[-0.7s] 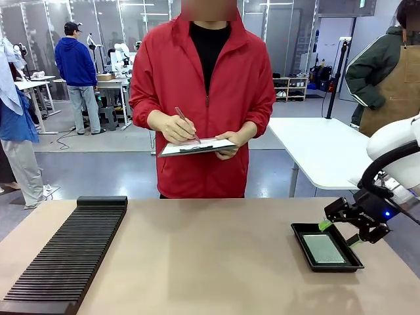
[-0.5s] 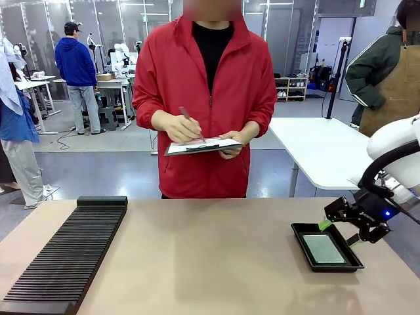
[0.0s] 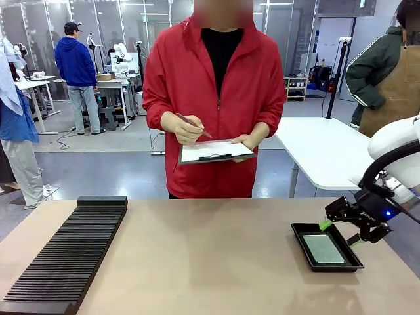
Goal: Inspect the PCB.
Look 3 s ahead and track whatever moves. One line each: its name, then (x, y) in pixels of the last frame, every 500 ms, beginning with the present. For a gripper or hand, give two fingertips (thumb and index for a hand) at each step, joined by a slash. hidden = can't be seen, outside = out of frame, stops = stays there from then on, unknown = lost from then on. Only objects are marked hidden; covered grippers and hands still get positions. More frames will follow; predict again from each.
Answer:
hand on the left: (199, 126)/(203, 129) (177, 127)/(182, 131) (172, 130)/(177, 133) (176, 130)/(180, 134) (186, 126)/(190, 130) (192, 119)/(196, 122) (195, 114)/(199, 116)
hand on the right: (232, 141)/(234, 157) (218, 141)/(221, 156) (215, 143)/(219, 158) (216, 142)/(220, 158) (223, 138)/(225, 152) (229, 132)/(230, 147) (232, 129)/(233, 144)
robot's right gripper: (347, 245)/(321, 228) (347, 245)/(321, 228) (346, 230)/(322, 211) (370, 201)/(363, 165) (411, 224)/(419, 180) outside outside

